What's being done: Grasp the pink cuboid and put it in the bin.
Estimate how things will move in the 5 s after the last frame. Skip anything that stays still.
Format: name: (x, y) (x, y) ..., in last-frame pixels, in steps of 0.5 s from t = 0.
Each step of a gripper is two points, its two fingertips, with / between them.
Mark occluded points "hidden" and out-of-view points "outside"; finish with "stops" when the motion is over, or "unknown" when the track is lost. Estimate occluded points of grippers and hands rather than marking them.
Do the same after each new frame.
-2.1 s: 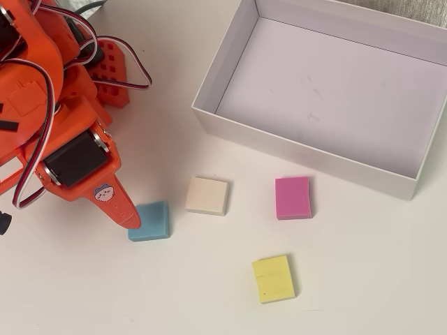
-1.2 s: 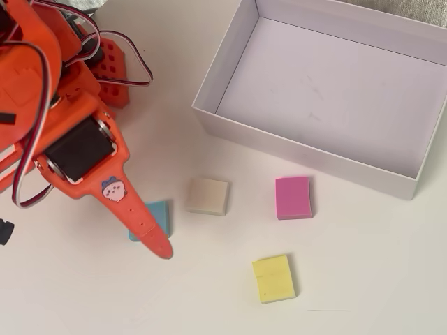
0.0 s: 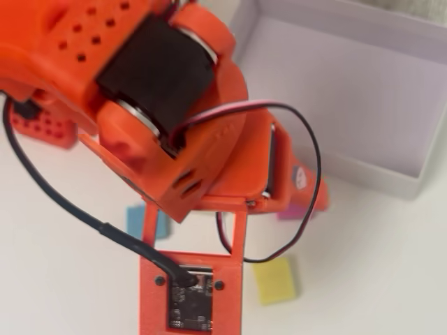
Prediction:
pink cuboid: (293, 198) (293, 198) (293, 198) (292, 199) (290, 199) (289, 201) (323, 156) (351, 78) (310, 71) (331, 101) (349, 133)
orange gripper: (325, 204)/(262, 206) (314, 200)/(258, 203) (321, 194)/(265, 200) (323, 193)/(271, 199) (314, 195)/(271, 200) (307, 199)/(272, 201) (348, 153)/(301, 163) (379, 73)/(326, 91) (333, 57)/(289, 77) (377, 55)/(318, 91) (412, 60)/(378, 140)

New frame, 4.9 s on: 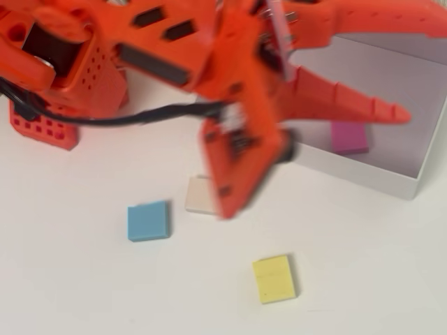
orange gripper: (446, 28)/(409, 117) (276, 189)/(254, 235) (230, 228)/(207, 231) (201, 218)/(194, 219) (188, 212)/(185, 212) stops

